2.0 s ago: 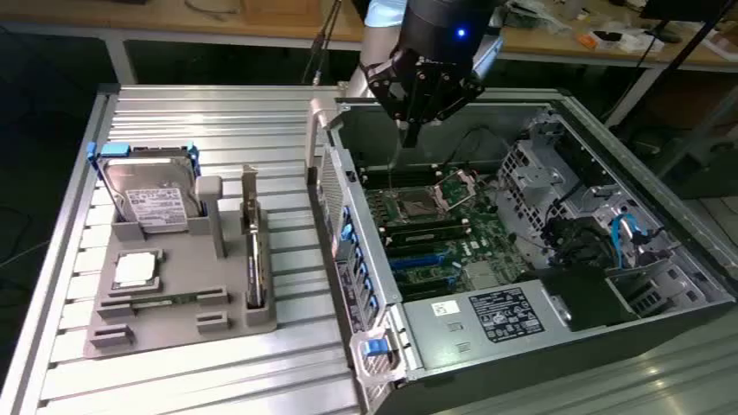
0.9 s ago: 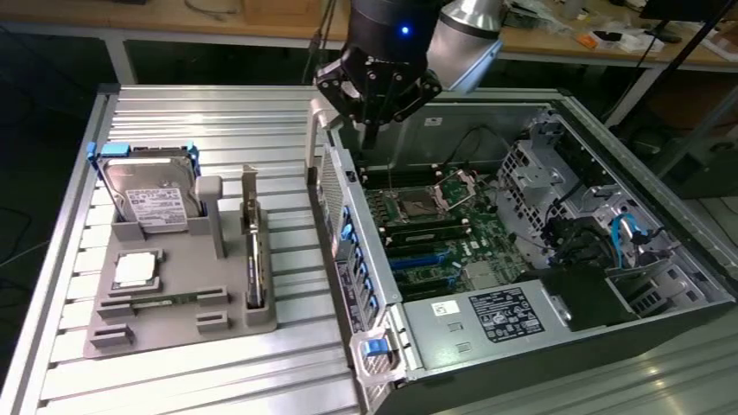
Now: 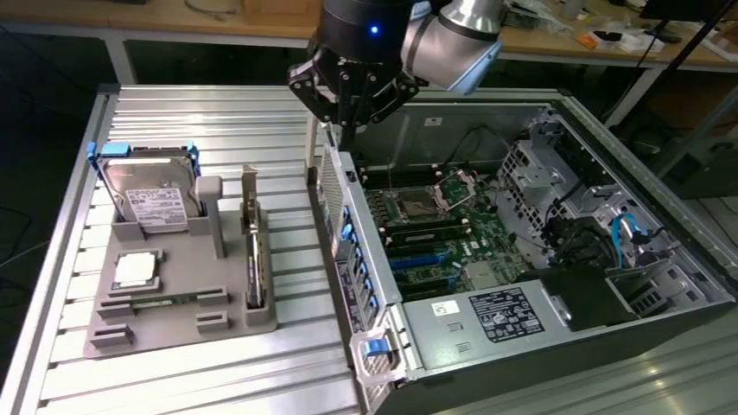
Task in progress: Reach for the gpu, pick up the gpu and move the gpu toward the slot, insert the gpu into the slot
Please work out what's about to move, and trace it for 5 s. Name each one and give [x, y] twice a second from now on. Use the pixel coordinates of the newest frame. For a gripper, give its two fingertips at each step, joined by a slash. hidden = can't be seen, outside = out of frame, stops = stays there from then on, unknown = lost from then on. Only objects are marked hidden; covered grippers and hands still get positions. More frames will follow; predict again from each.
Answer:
gripper: [344, 145]/[344, 145] [334, 146]/[333, 146] [325, 147]/[324, 147] [315, 148]/[315, 148] [301, 149]/[300, 149] [290, 150]/[289, 150] [278, 151]/[277, 151] [267, 152]/[266, 152] [256, 153]/[256, 153] stops

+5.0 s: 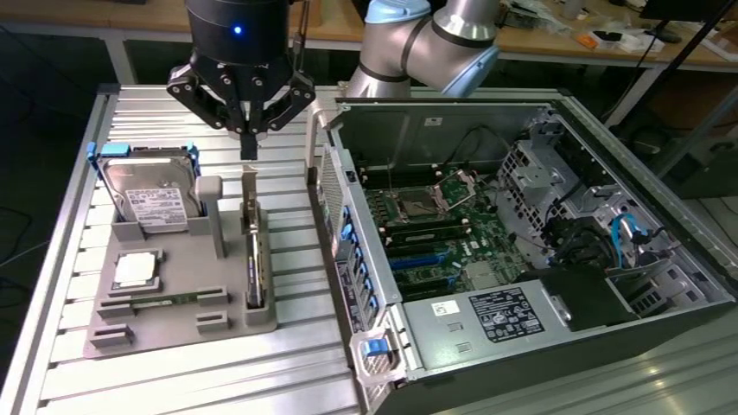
gripper: [251, 153]/[250, 153] [251, 153]/[250, 153] [257, 153]/[244, 153] [265, 153]/[235, 153] [276, 151]/[223, 150] [282, 149]/[216, 148] stops

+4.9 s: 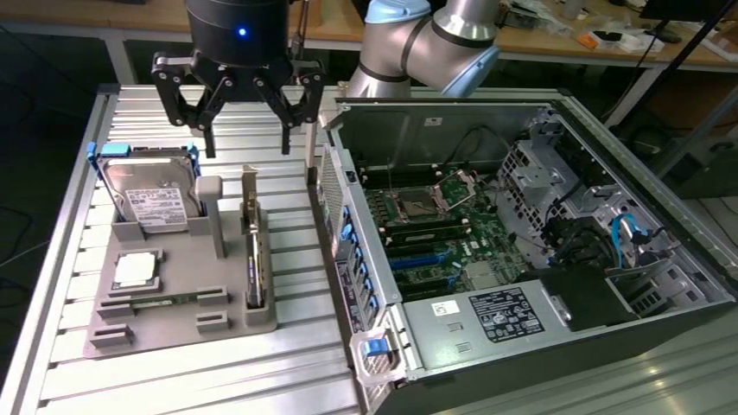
gripper: [282, 148]/[216, 151] [283, 149]/[217, 150] [283, 150]/[217, 150] [283, 150]/[217, 150] [283, 151]/[218, 151] [283, 157]/[218, 157] [283, 163]/[220, 164] [283, 169]/[220, 170] [283, 175]/[221, 176] [282, 180]/[222, 181] [282, 185]/[223, 187]

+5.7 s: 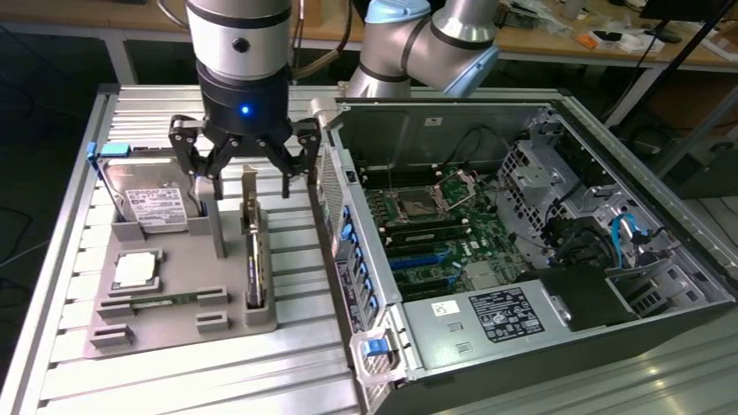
gripper: [283, 193]/[224, 195] [283, 199]/[225, 201] [284, 204]/[225, 206] [284, 210]/[226, 212] [284, 217]/[227, 220] [284, 222]/[228, 225] [284, 224]/[228, 226] [284, 228]/[229, 231] [285, 233]/[229, 236] [285, 239]/[230, 242] [285, 244]/[230, 247]

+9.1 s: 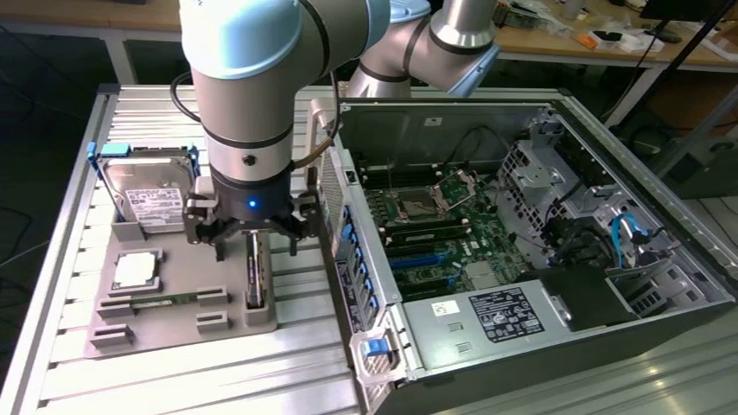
gripper: [292, 249]/[224, 253] [284, 252]/[233, 255] [277, 254]/[241, 256] [267, 255]/[252, 256] stops

